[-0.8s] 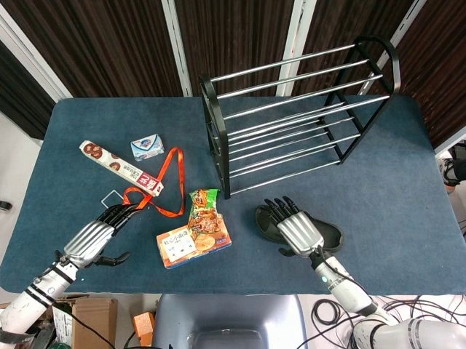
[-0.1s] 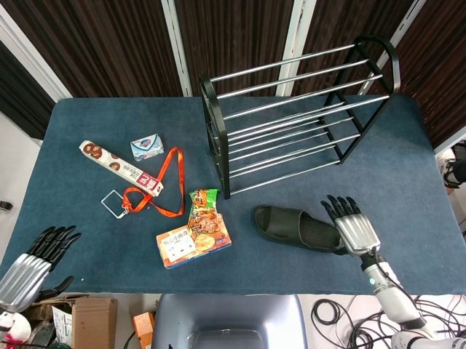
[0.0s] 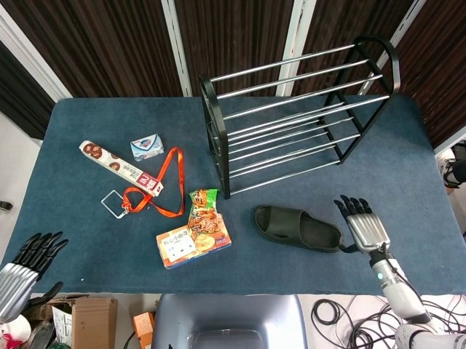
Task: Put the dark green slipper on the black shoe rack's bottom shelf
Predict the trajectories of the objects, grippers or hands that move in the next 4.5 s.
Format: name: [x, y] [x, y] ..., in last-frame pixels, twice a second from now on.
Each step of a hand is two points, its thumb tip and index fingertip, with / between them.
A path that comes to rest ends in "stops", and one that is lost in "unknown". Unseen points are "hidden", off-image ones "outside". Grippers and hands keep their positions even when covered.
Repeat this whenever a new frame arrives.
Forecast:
dark green slipper: [298, 228] [297, 228] [297, 228] [309, 209] [317, 188] [308, 158] [296, 145] [287, 147] [282, 152] [280, 154]
left robot hand: [62, 283]/[68, 241] [52, 296]/[55, 254] [49, 296]/[51, 254] [50, 296]/[51, 255] [50, 297]/[52, 256] [51, 299]/[53, 258] [49, 301]/[51, 259] stops
right robot hand: [340, 246]/[335, 201] [333, 252]/[331, 207] [323, 252]/[321, 218] [333, 239]/[334, 207] [339, 223]/[343, 193] [324, 192]/[331, 169] [307, 177]/[317, 157] [299, 174]/[312, 158] [295, 176]/[308, 161] [294, 177]/[308, 160]

